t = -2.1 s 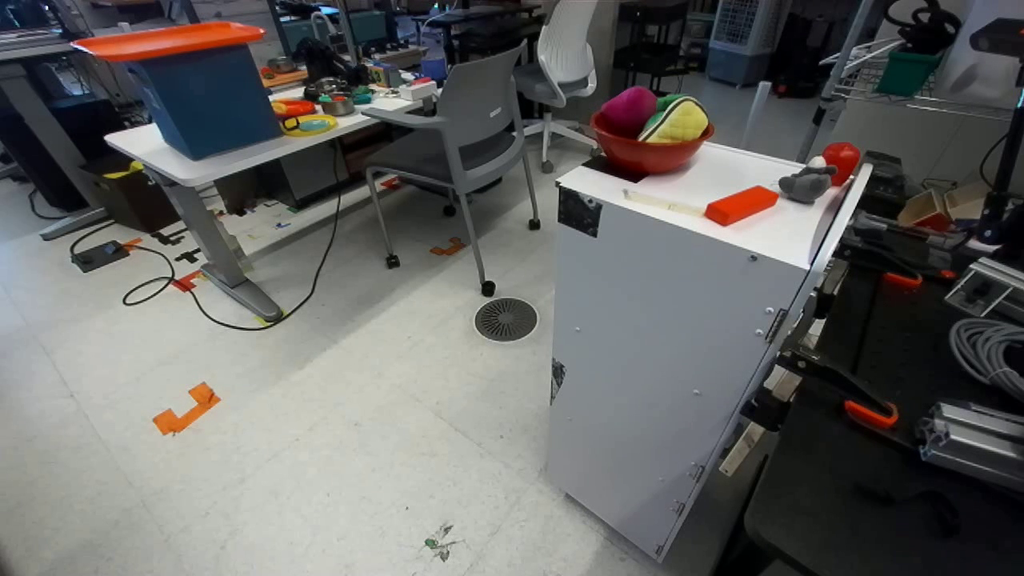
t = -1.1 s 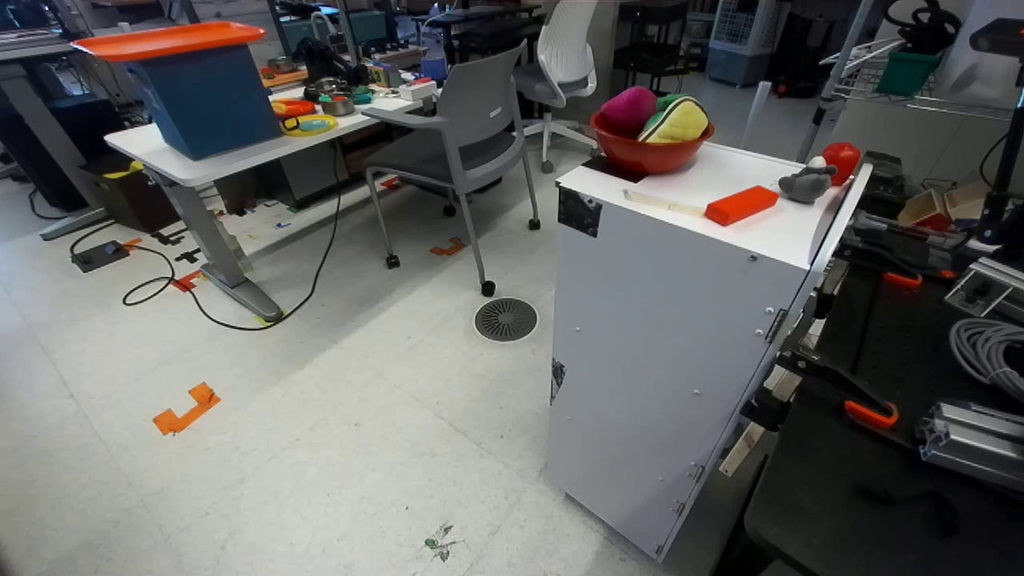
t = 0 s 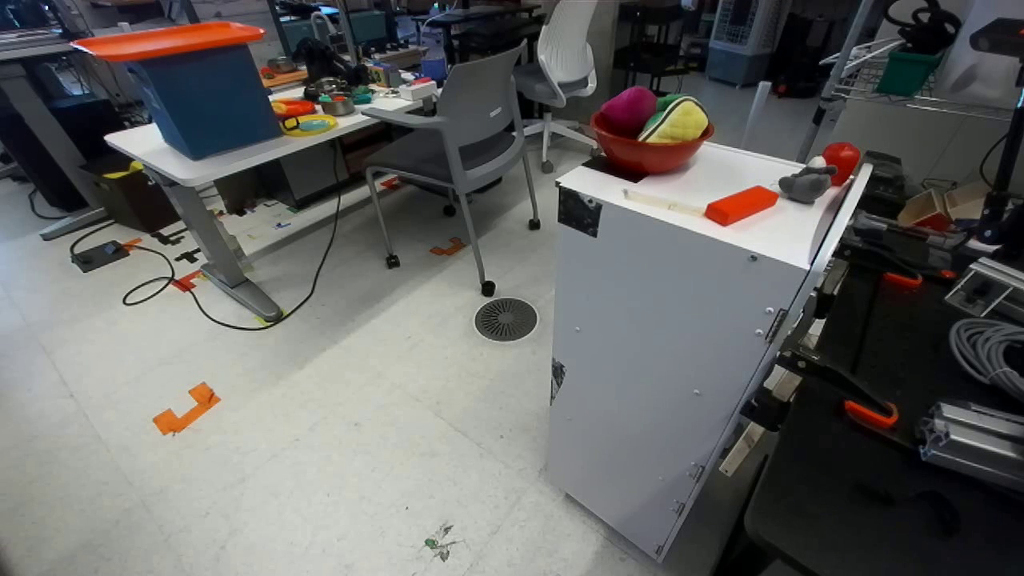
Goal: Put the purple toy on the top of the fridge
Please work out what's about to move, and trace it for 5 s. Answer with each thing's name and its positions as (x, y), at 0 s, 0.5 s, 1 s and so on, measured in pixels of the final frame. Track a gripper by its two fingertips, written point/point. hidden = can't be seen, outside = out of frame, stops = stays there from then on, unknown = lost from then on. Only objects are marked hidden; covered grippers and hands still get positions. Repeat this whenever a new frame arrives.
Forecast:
purple plush beet toy: (637, 112) (637, 112) (637, 112) (637, 112) (638, 112) (642, 110) (645, 107) (645, 79) (654, 18) hidden hidden
robot gripper: outside (646, 19)/(672, 10) (633, 32)/(663, 21) (625, 58)/(658, 46) (628, 90)/(656, 77) (635, 101)/(652, 91) (638, 97)/(649, 90) (637, 67)/(648, 61) (643, 5)/(653, 0) outside outside

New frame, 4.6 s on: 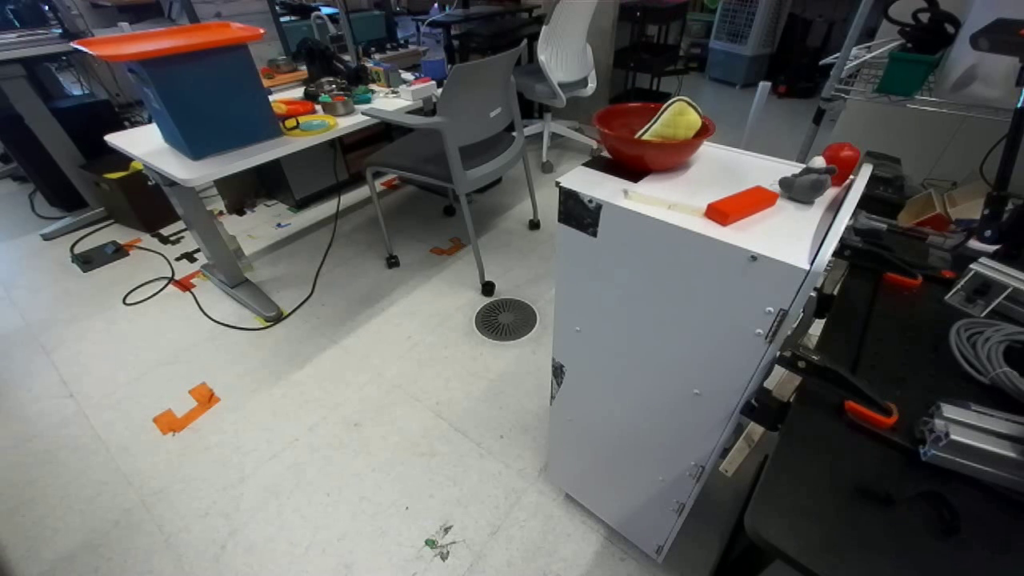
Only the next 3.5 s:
purple plush beet toy: hidden hidden hidden (756, 2) (803, 19) (832, 47) (819, 69) (814, 142)

